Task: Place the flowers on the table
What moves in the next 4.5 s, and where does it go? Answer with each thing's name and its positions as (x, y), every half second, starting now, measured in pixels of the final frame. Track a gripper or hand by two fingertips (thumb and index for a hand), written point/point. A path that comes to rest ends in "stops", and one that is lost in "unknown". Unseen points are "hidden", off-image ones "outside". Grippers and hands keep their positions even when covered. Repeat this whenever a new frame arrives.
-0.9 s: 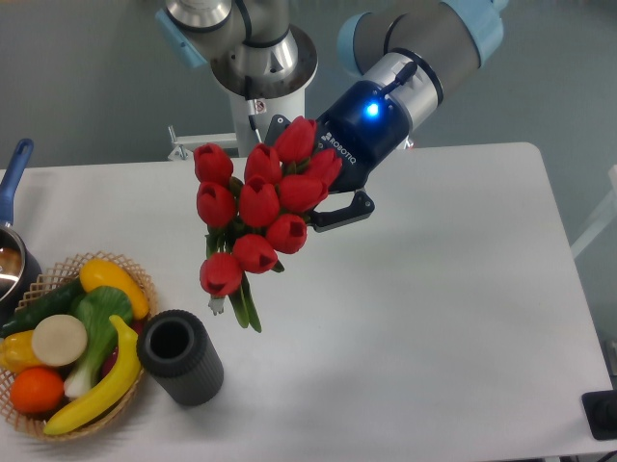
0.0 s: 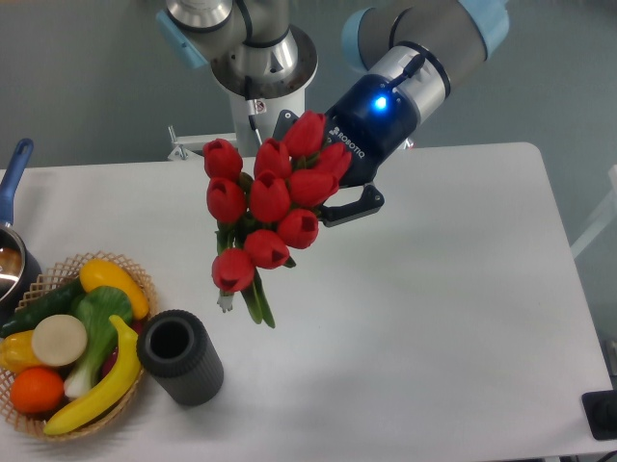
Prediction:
red tulip bouquet: (270, 213) (281, 215) (324, 244) (369, 273) (398, 289) (408, 300) (418, 310) (408, 323) (382, 307) (373, 303)
dark ribbed cylindrical vase: (180, 357) (180, 357) (180, 357) (180, 357) (180, 357) (180, 357) (180, 357) (180, 354) (200, 362) (205, 365)
human hand: outside outside outside outside outside outside (154, 460)/(214, 421) (163, 407)/(223, 365) (182, 409)/(248, 371) outside
gripper: (278, 236)/(254, 213) (287, 235)/(261, 213) (335, 260)/(308, 243) (392, 271)/(365, 264) (429, 272)/(406, 267) (462, 267)/(440, 264) (450, 287)/(430, 283) (433, 298)/(412, 292) (449, 298)/(397, 283) (491, 277)/(435, 264)

